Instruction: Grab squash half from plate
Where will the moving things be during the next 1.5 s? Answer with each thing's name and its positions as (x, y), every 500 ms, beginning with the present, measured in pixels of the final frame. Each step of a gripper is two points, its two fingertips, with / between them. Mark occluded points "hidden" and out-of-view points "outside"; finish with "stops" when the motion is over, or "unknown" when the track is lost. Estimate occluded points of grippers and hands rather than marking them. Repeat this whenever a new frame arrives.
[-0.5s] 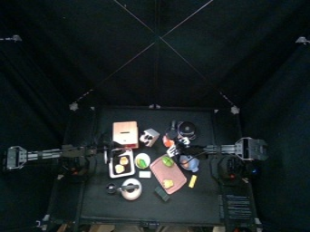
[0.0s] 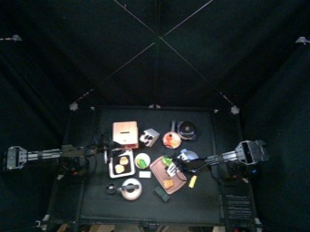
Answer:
right gripper: (168, 171)/(178, 158) (169, 184)/(177, 169) (169, 192)/(174, 177) (168, 191)/(172, 177)

